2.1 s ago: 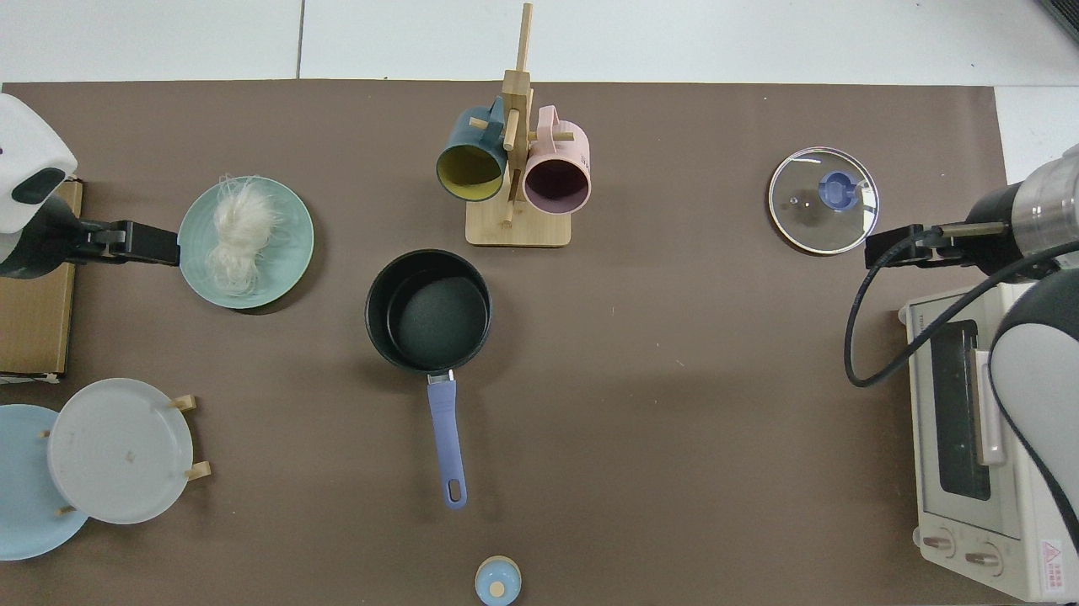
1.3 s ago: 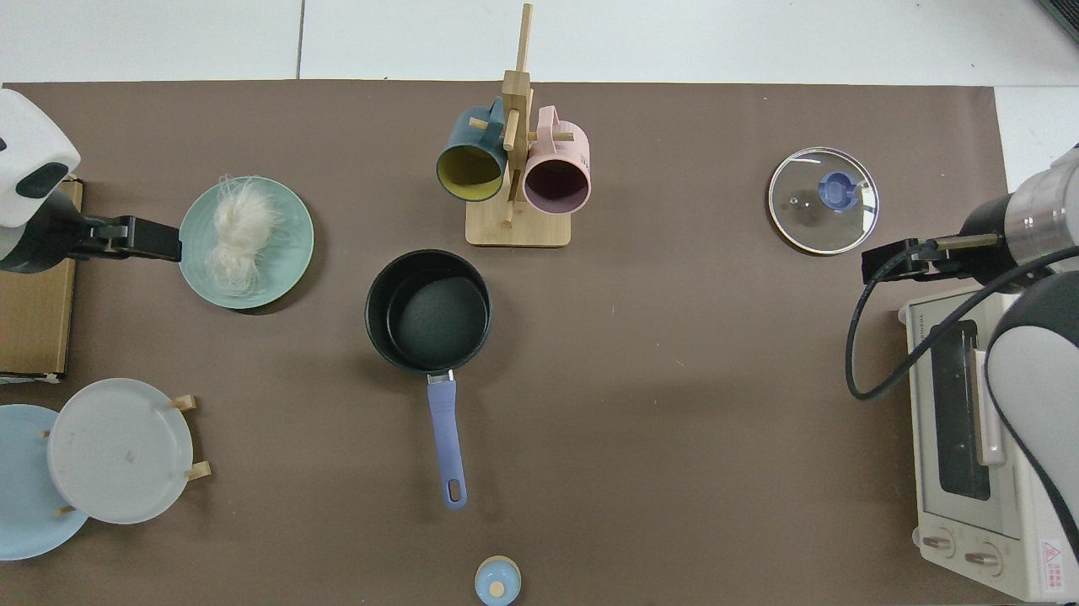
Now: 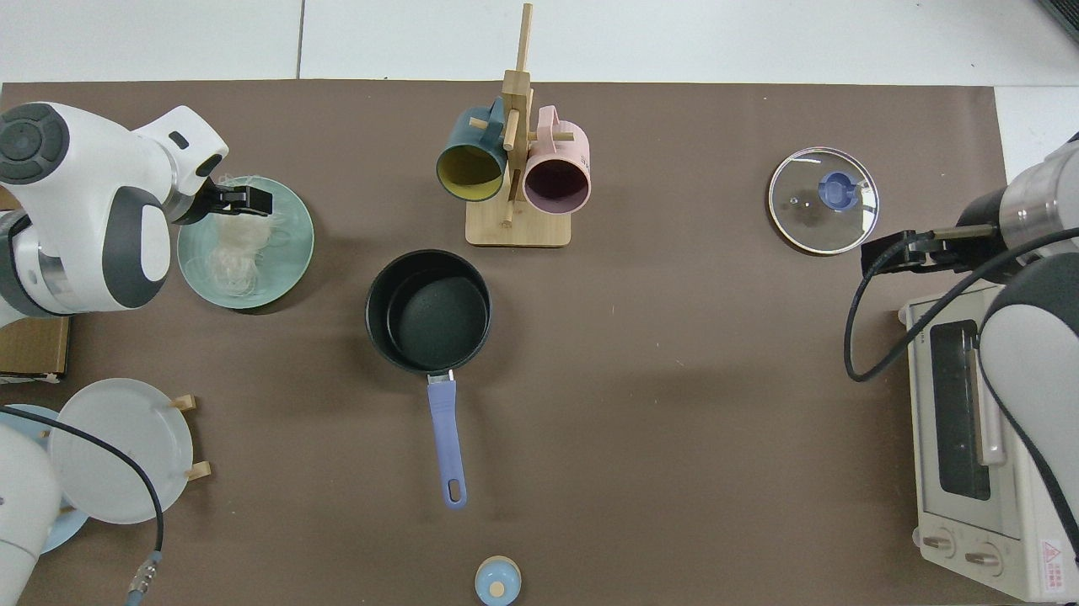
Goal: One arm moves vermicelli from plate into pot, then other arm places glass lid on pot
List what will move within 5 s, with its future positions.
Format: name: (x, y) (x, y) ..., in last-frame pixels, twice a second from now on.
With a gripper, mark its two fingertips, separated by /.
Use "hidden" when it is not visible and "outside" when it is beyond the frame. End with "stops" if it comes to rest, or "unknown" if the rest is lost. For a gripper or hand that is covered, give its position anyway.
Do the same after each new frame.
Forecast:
white vermicelli bundle: (241, 236) (241, 236) (241, 235) (237, 228) (283, 252) (414, 317) (436, 332) (435, 324) (433, 316) stops
glass lid with blue knob: (823, 200) (823, 200) (823, 200) (823, 200) (823, 200) (823, 200) (823, 200) (829, 188) (844, 169) (863, 203) (676, 254)
robot's left gripper: (263, 209)/(200, 209) (279, 236)/(220, 234) (263, 238)/(237, 236) (255, 228)/(231, 225) (304, 253)/(277, 251) (433, 310)/(406, 313) (450, 328)/(426, 331) (446, 307)/(422, 310) (445, 294)/(392, 302) (302, 260)/(225, 263) (174, 257)/(86, 261)
robot's right gripper: (957, 266)/(872, 269) (918, 163)/(845, 169) (880, 148)/(819, 157) (864, 174)/(805, 176) (866, 194)/(809, 196) (868, 195)/(811, 196) (865, 193)/(808, 195) (849, 192)/(817, 193) (864, 160)/(829, 162) (899, 202)/(855, 201) (683, 257)/(637, 253)

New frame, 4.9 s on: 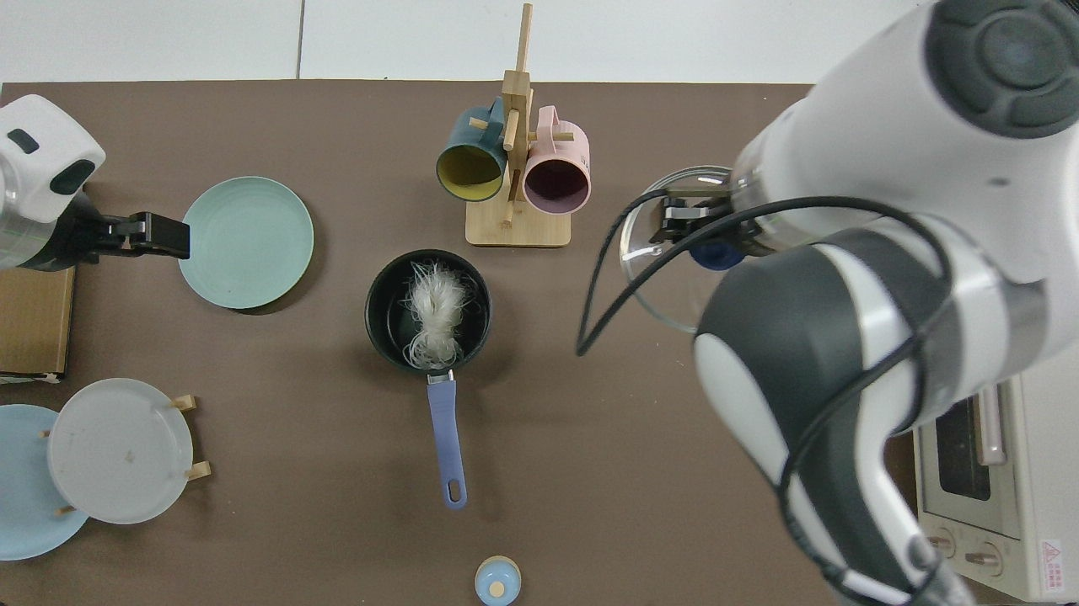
glass lid with blue knob: (703, 249) (555, 276) hidden hidden hidden hidden hidden hidden (428, 311) stops
robot's left gripper: (180, 252)/(94, 257) (173, 266)/(82, 270) (170, 272)/(79, 276) stops
robot's right gripper: (714, 249)/(668, 246) (495, 285)/(453, 283) (449, 292)/(412, 291) (443, 301)/(406, 300) (446, 303)/(410, 302) (444, 306)/(408, 305) (443, 306)/(409, 306) (458, 299)/(389, 297) (548, 279)/(466, 268) (742, 318)/(652, 301) (909, 322)/(820, 309)

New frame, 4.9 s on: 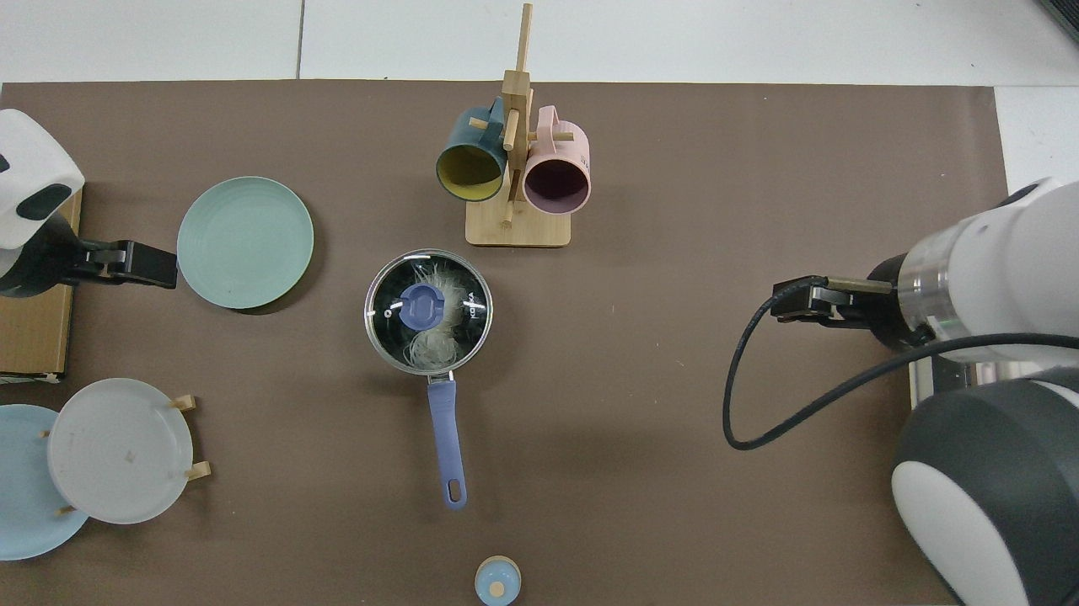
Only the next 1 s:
robot's right gripper: (885, 328)/(794, 313) (938, 301)/(855, 283) (937, 290)/(859, 271)

